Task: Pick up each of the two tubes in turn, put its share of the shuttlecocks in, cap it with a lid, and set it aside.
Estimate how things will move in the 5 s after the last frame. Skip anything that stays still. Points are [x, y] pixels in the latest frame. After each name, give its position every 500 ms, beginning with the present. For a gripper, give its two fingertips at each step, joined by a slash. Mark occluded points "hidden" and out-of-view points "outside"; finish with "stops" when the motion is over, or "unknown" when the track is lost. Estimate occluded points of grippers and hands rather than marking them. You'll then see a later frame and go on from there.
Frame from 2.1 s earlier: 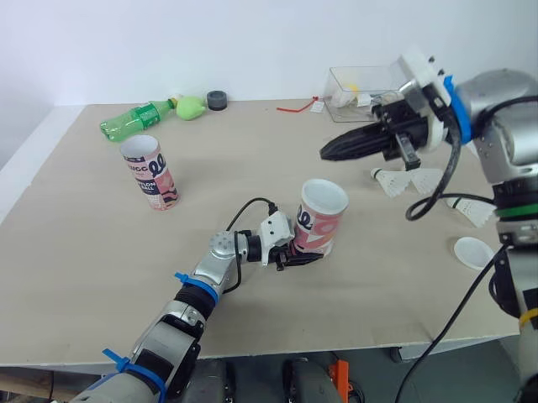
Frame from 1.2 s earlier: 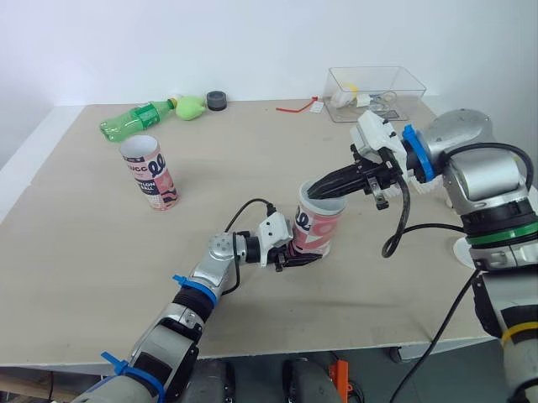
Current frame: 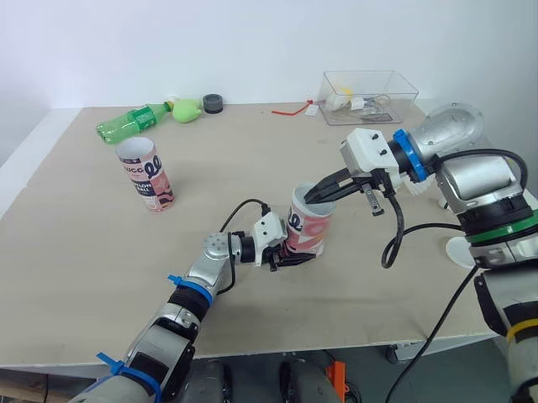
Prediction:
pink shuttlecock tube: [308, 222] [308, 222] [308, 222] [307, 223] [306, 224] [304, 225] [301, 226] [301, 227] [301, 228] [300, 230] [303, 235]
white round lid: [314, 199] [313, 199] [312, 200] [312, 201] [311, 202] [308, 202] [303, 202] [303, 204] [303, 206] [303, 207] [306, 215]
pink and navy shuttlecock tube: [147, 175] [147, 176] [147, 176] [147, 178] [146, 180] [146, 181] stops
white shuttlecock: hidden hidden [384, 186] [384, 187] [381, 189] [379, 190] [376, 191] [376, 193] [376, 194] [375, 196] [382, 196]
white shuttlecock: [463, 211] [462, 211] [462, 211] [461, 212] [459, 214] [458, 216] hidden hidden [455, 220] [454, 222] hidden
white shuttlecock: [414, 181] [414, 182] [413, 183] [412, 183] [410, 185] [408, 187] [405, 188] [405, 189] [405, 191] [405, 192] [412, 192]
left gripper: [316, 255]/[310, 228] [316, 256]/[310, 229] [315, 257]/[309, 229] [315, 257]/[309, 229] [313, 258]/[308, 230] [312, 259]/[306, 232] [310, 259]/[304, 232] [310, 261]/[304, 233] [310, 263]/[304, 234] stops
right gripper: [306, 202]/[304, 198] [303, 202]/[301, 198] [300, 202]/[297, 198] [301, 205]/[297, 201] [299, 206]/[296, 202] [297, 207]/[294, 202] [293, 207]/[289, 202] [293, 209]/[289, 205] [293, 212]/[289, 207] [293, 214]/[289, 210] [294, 222]/[291, 217]

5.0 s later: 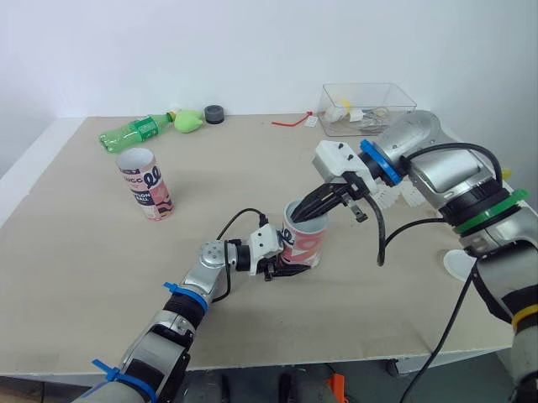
pink shuttlecock tube: [303, 235] [310, 231] [315, 236] [309, 236] [301, 234] [294, 232] [285, 235] [281, 236] [278, 233] [338, 215] [440, 187]
white round lid: [306, 215] [314, 211] [322, 223] [315, 224] [306, 218] [298, 210] [286, 213] [283, 214] [279, 211] [348, 191] [465, 162]
white shuttlecock: hidden [472, 222] [468, 219] [467, 218] [467, 217] [466, 217] [463, 216] stops
left gripper: [311, 267]/[307, 237] [317, 264]/[312, 234] [315, 269]/[312, 234] [309, 270]/[306, 234] [303, 271]/[299, 234] [296, 273]/[291, 236] [278, 273]/[271, 238] [270, 273]/[262, 239] [263, 274]/[254, 240] [267, 279]/[261, 242] [281, 287]/[277, 245]
right gripper: [294, 222]/[291, 217] [327, 182]/[325, 177] [345, 227]/[347, 201] [334, 257]/[334, 223] [316, 273]/[314, 236] [295, 270]/[298, 235] [280, 273]/[286, 237] [270, 274]/[276, 239] [263, 271]/[269, 237] [312, 248]/[326, 220] [397, 214]/[422, 194]

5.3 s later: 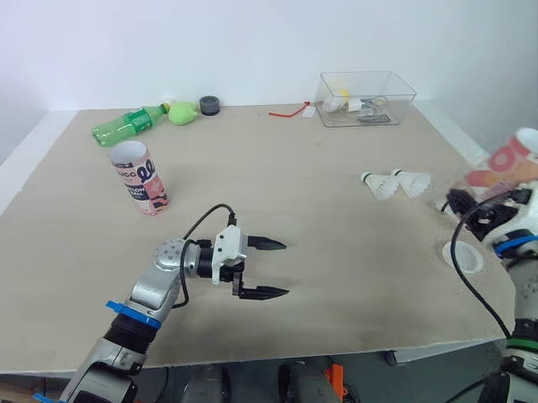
pink shuttlecock tube: [501, 170] [529, 205] [523, 219] [531, 226] [523, 223] [518, 222] [514, 222] stops
white round lid: [535, 144] hidden [536, 195] hidden hidden hidden hidden [536, 195] hidden hidden hidden
left gripper: [289, 291]/[288, 247] [295, 294]/[293, 249] [298, 292]/[294, 247] [299, 294]/[296, 248] [303, 297]/[301, 252] [299, 286]/[293, 244] [293, 271]/[283, 233] [269, 254]/[252, 223] [218, 233]/[190, 217] [167, 212]/[128, 210] [170, 202]/[135, 200]
right gripper: [448, 194]/[480, 179] [486, 223]/[517, 209] [478, 235]/[510, 219] [477, 238]/[512, 223] [477, 237]/[516, 223] [432, 240]/[463, 218] [376, 244]/[395, 213] [330, 244]/[340, 208] [296, 236]/[305, 203] [262, 228]/[270, 198] [269, 228]/[278, 197]

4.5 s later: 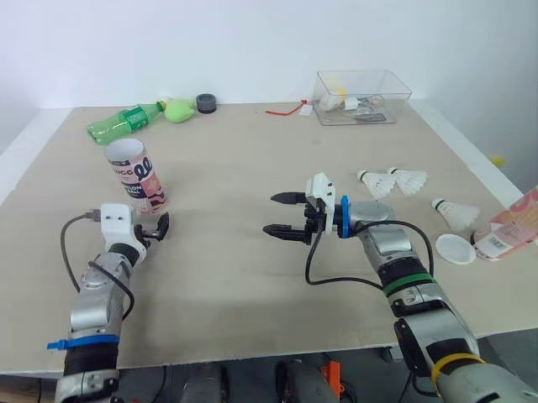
pink and navy shuttlecock tube: [137, 177] [138, 176] [166, 186] [233, 213] [275, 226] [278, 222] [280, 218] [282, 215] [282, 214] [282, 211] [285, 211]
white shuttlecock: [376, 183] [375, 183] [374, 182] [373, 181] [372, 180] [372, 180] [373, 180] [373, 180] [371, 169] [361, 138] [313, 156]
left gripper: [167, 212]/[128, 210] [170, 202]/[135, 200] [193, 209]/[165, 202] [246, 243]/[232, 221] [274, 261]/[270, 231] [262, 255]/[264, 228] [265, 251]/[265, 226] [267, 248]/[266, 223] [267, 248]/[266, 223] [269, 247]/[266, 221] [272, 246]/[269, 220]
right gripper: [262, 228]/[270, 198] [269, 228]/[278, 197] [289, 220]/[302, 193] [328, 203]/[350, 184] [351, 188]/[381, 177] [351, 179]/[386, 171] [354, 180]/[386, 173] [357, 181]/[386, 175] [365, 175]/[375, 171] [361, 152]/[369, 147] [323, 176]/[332, 168]

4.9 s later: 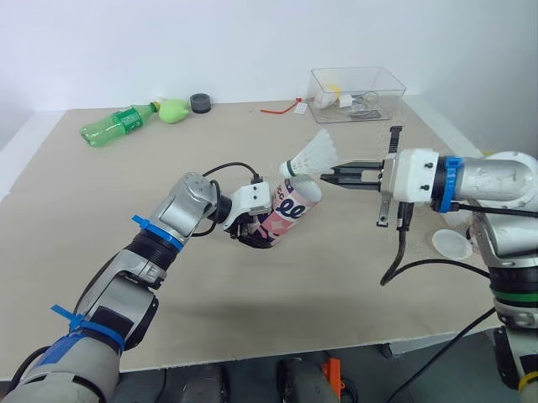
white shuttlecock: [451, 210] [451, 210] [451, 210] [451, 210] [451, 210] [450, 209] [448, 208] [448, 208] [448, 207] [437, 189] [420, 158]
right gripper: [320, 177]/[330, 169] [332, 174]/[342, 165] [334, 184]/[341, 158] [336, 193]/[340, 152] [383, 146]/[412, 116] [417, 186]/[459, 183] [424, 198]/[465, 199] [425, 207]/[464, 212] [424, 208]/[460, 213] [418, 192]/[448, 194] [409, 168]/[431, 166]

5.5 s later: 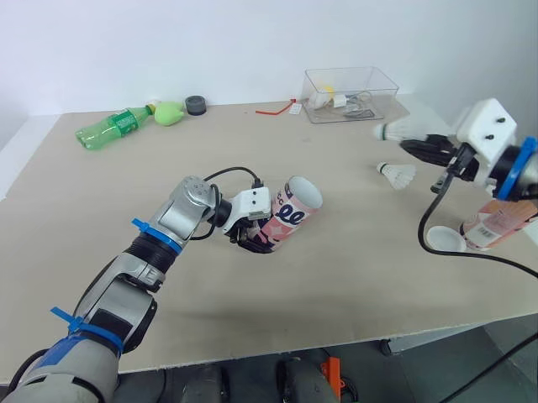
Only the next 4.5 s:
white shuttlecock: [402, 128] [325, 170] [306, 187] hidden hidden hidden hidden hidden hidden hidden
white shuttlecock: [397, 175] hidden hidden [402, 176] [400, 175] [400, 175] [397, 173] [388, 176] [379, 180] [373, 183]
right gripper: [400, 144]/[414, 138] [328, 187]/[339, 174] [314, 202]/[310, 181] [369, 138]/[392, 108] [384, 173]/[418, 166] [380, 182]/[413, 178] [380, 181]/[399, 176] [377, 183]/[391, 179] [372, 186]/[384, 182] [370, 187]/[380, 185]

